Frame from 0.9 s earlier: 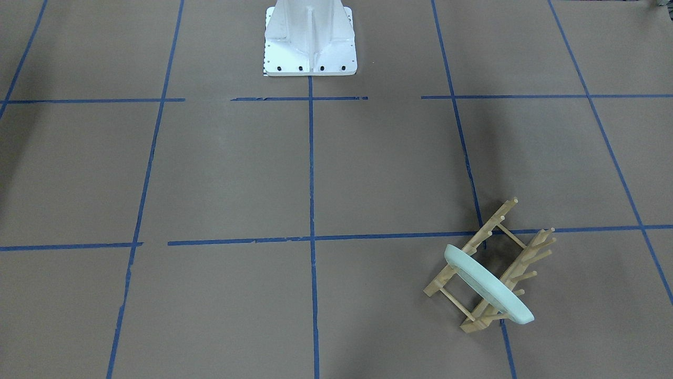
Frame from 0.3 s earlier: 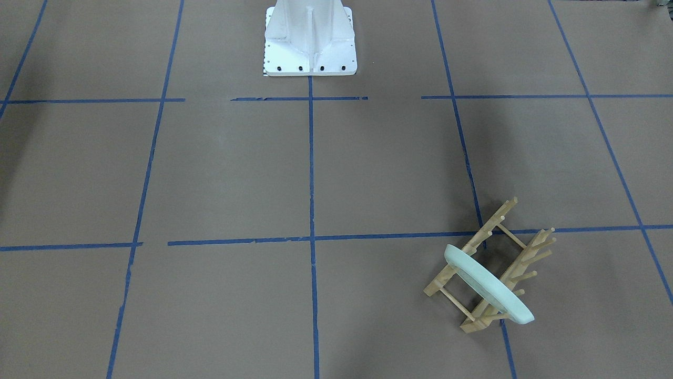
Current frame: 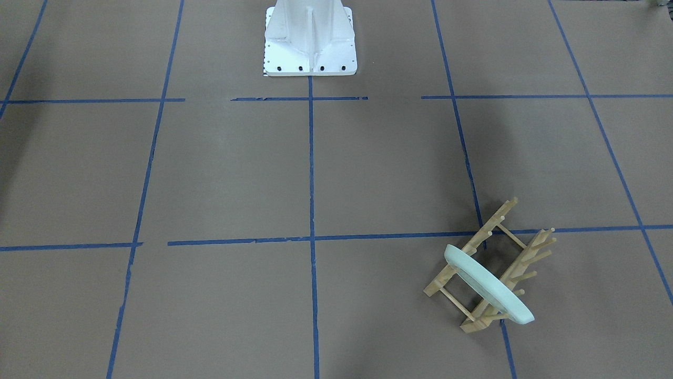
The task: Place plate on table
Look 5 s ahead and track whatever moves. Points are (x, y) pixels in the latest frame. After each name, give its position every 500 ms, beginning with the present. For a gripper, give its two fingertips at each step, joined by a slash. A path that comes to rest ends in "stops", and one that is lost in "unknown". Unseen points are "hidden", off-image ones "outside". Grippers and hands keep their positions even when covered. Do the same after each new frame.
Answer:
pale green plate: (489, 284) (489, 284) (489, 284) (489, 284) (489, 284) (489, 284) (489, 278) (490, 268) (475, 244) (445, 205) (415, 167)
robot's left gripper: outside outside (624, 201)/(600, 208) (558, 247)/(553, 263) (539, 279)/(537, 298) (510, 285)/(505, 301) (496, 295)/(492, 305) (493, 283)/(493, 284) (476, 243)/(476, 243) (381, 211)/(380, 211) (376, 181)/(376, 181)

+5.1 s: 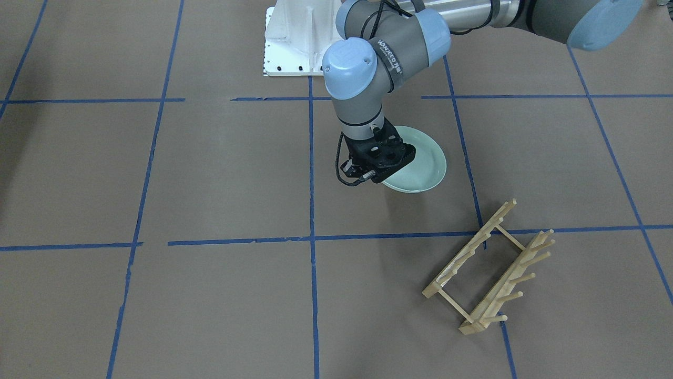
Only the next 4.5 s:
pale green plate: (409, 159) (397, 157) (393, 157) stops
robot's left gripper: (375, 177)/(375, 178) (362, 172)/(361, 173) (366, 169)/(354, 176) (459, 184)/(416, 202) outside/(624, 191) outside outside outside outside outside

